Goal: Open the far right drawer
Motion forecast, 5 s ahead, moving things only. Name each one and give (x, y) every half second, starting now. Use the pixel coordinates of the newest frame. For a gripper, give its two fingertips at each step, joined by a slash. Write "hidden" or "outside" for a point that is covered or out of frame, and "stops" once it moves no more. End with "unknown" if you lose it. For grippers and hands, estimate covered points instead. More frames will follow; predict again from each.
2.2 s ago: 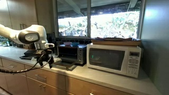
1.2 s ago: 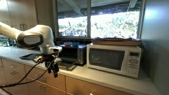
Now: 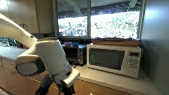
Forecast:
gripper: outside/(73, 94) outside outside outside outside outside outside outside outside stops

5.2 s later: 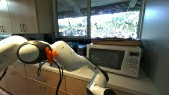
wide wooden drawer: (92, 89) (92, 89) (92, 89) (92, 89) (92, 89) (91, 90) (89, 91) (87, 92) (85, 92) stops
gripper: outside outside outside outside outside outside outside outside outside/(104, 90) outside/(93, 86) outside/(94, 91)

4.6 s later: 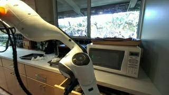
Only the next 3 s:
wide wooden drawer: (85, 92) (85, 92) (85, 92) (85, 92) (84, 93) (82, 94) (81, 94)
gripper: outside/(93, 88) outside/(94, 93) outside/(97, 92) outside outside outside outside

